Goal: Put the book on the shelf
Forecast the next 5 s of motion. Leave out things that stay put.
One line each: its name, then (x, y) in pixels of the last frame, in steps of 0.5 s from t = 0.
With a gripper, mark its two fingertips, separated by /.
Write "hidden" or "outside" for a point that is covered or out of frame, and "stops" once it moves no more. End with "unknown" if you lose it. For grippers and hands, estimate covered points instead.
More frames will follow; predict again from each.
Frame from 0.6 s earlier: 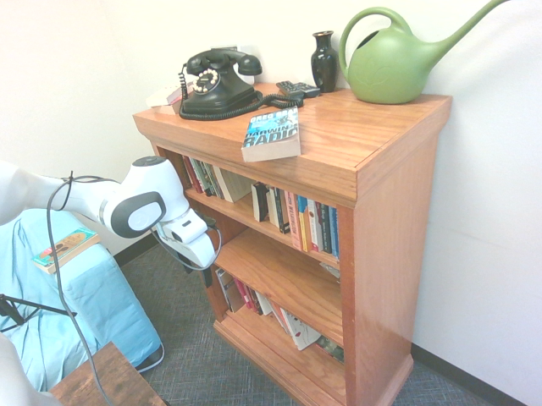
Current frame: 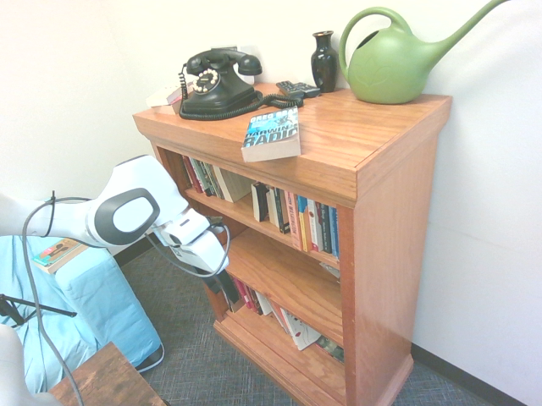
blue Darwin's Radio paperback book: (272, 135) (272, 135) (272, 135) (272, 135) (272, 135) (272, 135) (270, 133) (266, 129) (226, 133) (158, 176) (148, 221)
gripper: (235, 295)/(218, 288) (253, 242)/(242, 259) (261, 135)/(261, 175) (264, 125)/(264, 163) (280, 118)/(279, 159) (288, 119)/(286, 160) (286, 131)/(285, 158) (281, 135)/(281, 147) (237, 129)/(236, 137) (134, 236)/(133, 238) (140, 255)/(137, 255)

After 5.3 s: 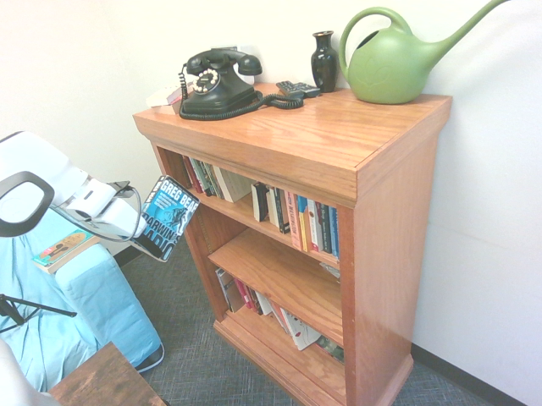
blue Darwin's Radio paperback book: (164, 218) (189, 216) (207, 208) (218, 200) (223, 198) (227, 195) (228, 191) (231, 192) stops
gripper: (163, 252)/(159, 251) (199, 248)/(194, 248) (206, 232)/(202, 231) (214, 226)/(210, 226) (221, 223)/(217, 222) (227, 219)/(223, 219) (227, 212)/(222, 212) (231, 211)/(227, 211) (232, 211)/(223, 211) (234, 219)/(215, 218) (218, 248)/(199, 249)

